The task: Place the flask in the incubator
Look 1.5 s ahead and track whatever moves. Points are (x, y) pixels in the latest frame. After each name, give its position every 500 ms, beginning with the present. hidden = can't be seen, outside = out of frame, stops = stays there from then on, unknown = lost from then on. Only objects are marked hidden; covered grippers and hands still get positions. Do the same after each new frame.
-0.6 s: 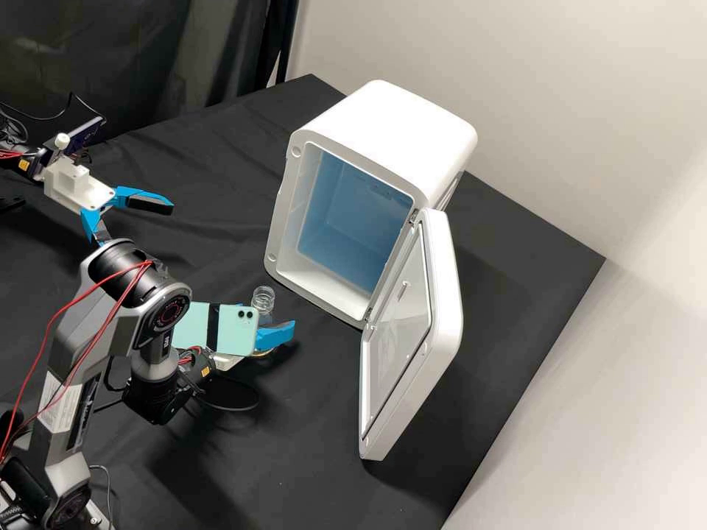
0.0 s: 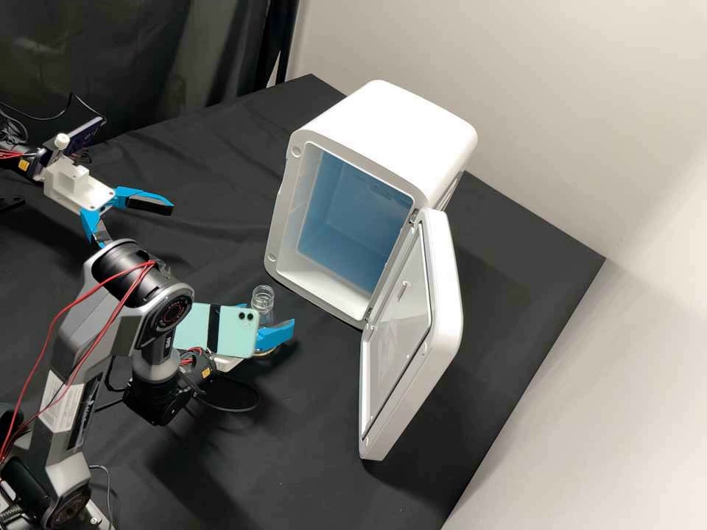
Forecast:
clear glass flask: (261, 317) (268, 321) (280, 326) (295, 333)
robot's right gripper: (271, 339) (282, 350) (303, 349) (335, 354)

